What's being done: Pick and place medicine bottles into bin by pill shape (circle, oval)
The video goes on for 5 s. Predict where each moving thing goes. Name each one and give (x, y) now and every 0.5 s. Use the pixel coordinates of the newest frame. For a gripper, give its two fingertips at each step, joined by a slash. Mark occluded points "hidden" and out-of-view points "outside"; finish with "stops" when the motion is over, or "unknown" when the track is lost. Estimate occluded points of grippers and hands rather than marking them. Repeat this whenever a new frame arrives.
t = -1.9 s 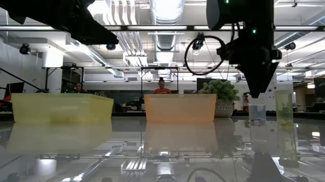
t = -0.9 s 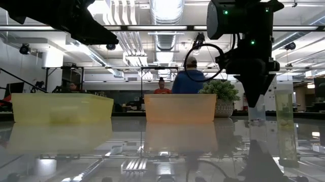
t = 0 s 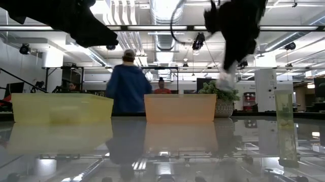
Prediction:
clear pill bottle: (227, 77) (190, 53) (176, 44) (168, 38) (170, 38) (170, 38) (168, 37) (166, 36) (147, 47) (123, 62) hidden
robot's left gripper: (116, 41)/(115, 36) (124, 33)/(122, 21) (133, 31)/(131, 15) (136, 20)/(134, 3) (135, 25)/(135, 10) (135, 34)/(136, 20) (156, 44)/(159, 33) (162, 46)/(166, 35) (163, 44)/(165, 37) (142, 60)/(145, 56) (82, 89)/(89, 89)
robot's right gripper: (224, 70)/(226, 73) (190, 41)/(186, 49) (173, 33)/(169, 38) (170, 29)/(164, 34) (176, 28)/(170, 33) (172, 24)/(166, 30) (171, 27)/(165, 32) (170, 24)/(164, 29) (170, 23)/(164, 30) outside/(180, 14) outside/(190, 11)

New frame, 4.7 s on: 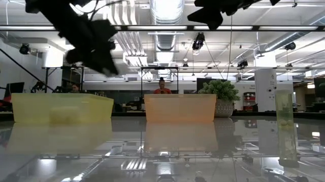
robot's left gripper: (111, 74)/(116, 72) (81, 92)/(88, 92) (77, 98)/(84, 99) (74, 104)/(82, 106) (81, 94)/(93, 96) (125, 48)/(132, 40) (125, 36)/(130, 26) (125, 37)/(130, 27) (126, 36)/(130, 28) (126, 35)/(127, 31) (122, 41)/(122, 40)
robot's right gripper: (194, 0)/(187, 14) outside/(189, 13) outside/(189, 13) (196, 0)/(189, 14) (197, 4)/(190, 16) (197, 8)/(191, 20) (191, 40)/(194, 48) (216, 34)/(210, 45) (241, 16)/(239, 28) (270, 36)/(275, 44) (261, 56)/(272, 65)

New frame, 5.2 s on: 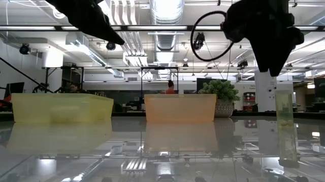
yellow-green pill vial: (284, 109) (284, 109) (284, 109) (284, 108) (243, 69) (212, 55) (197, 63) (190, 69) hidden hidden hidden
robot's left gripper: (121, 42)/(120, 42) (121, 42)/(120, 42) (121, 42)/(120, 42) (119, 43)/(117, 43) (112, 28)/(111, 25) (114, 20)/(114, 19) (114, 17)/(115, 17) (115, 16)/(115, 15) (114, 19)/(115, 18) stops
robot's right gripper: (264, 72)/(274, 78) (274, 97)/(282, 97) (284, 102)/(289, 101) (285, 100)/(288, 100) (247, 54)/(251, 57) (204, 47)/(209, 51) (195, 54)/(199, 57) (184, 70)/(187, 72) (185, 91)/(187, 91) (183, 98)/(185, 97) (185, 104)/(187, 104)

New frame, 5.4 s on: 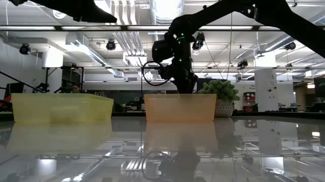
white pill bottle: hidden hidden hidden hidden hidden hidden hidden hidden hidden (251, 62) (222, 58)
robot's left gripper: (114, 20)/(114, 20) (114, 19)/(115, 19) (114, 18)/(115, 17) (115, 18)/(116, 16) (115, 17)/(116, 16) (115, 18)/(116, 16) (115, 18)/(116, 16) (115, 18)/(116, 16) (115, 18)/(116, 16) (120, 16)/(122, 14) (123, 18)/(125, 15)
robot's right gripper: (183, 104)/(186, 104) (184, 87)/(189, 88) (189, 48)/(195, 54) (255, 27)/(265, 36) outside outside outside outside outside outside (213, 54)/(211, 63)

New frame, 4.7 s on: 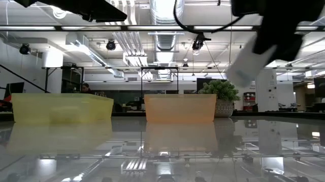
white pill bottle: (251, 62) (202, 55) (169, 53) (166, 53) (170, 50) (172, 53) (173, 54) (171, 51) (171, 51) (170, 53) (129, 63)
robot's left gripper: (123, 18)/(124, 16) (122, 19)/(125, 15) (124, 19)/(124, 5) (124, 11)/outside (131, 28)/(134, 14) (147, 46)/(150, 38) (163, 55)/(167, 48) (163, 57)/(168, 50) (163, 57)/(167, 52) (163, 57)/(166, 54) (130, 61)/(132, 60)
robot's right gripper: (263, 49)/(261, 64) (194, 57)/(193, 62) (170, 55)/(170, 56) (166, 54)/(165, 56) (175, 52)/(172, 54) (176, 54)/(173, 56) (176, 53)/(173, 55) (173, 49)/(171, 52) (173, 49)/(171, 52) (174, 49)/(171, 53) (196, 36)/(193, 44)

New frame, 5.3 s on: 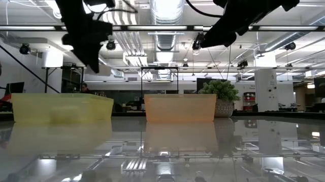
white pill bottle: (99, 70) (77, 88) hidden hidden hidden hidden hidden hidden hidden hidden hidden
robot's left gripper: (94, 69)/(97, 70) (70, 85)/(76, 88) (65, 101)/(71, 104) (69, 103)/(77, 108) (72, 96)/(80, 101) (97, 67)/(99, 66) (115, 32)/(112, 30) (102, 30)/(100, 28) (91, 23)/(87, 20) (84, 22)/(80, 17) (83, 34)/(79, 30)
robot's right gripper: (203, 35)/(200, 43) (202, 37)/(199, 44) (203, 37)/(199, 44) (203, 37)/(199, 45) (203, 37)/(199, 45) (198, 34)/(194, 39) (188, 37)/(189, 38) (191, 36)/(192, 37) (204, 31)/(205, 32) (232, 21)/(230, 24) (248, 19)/(245, 23)

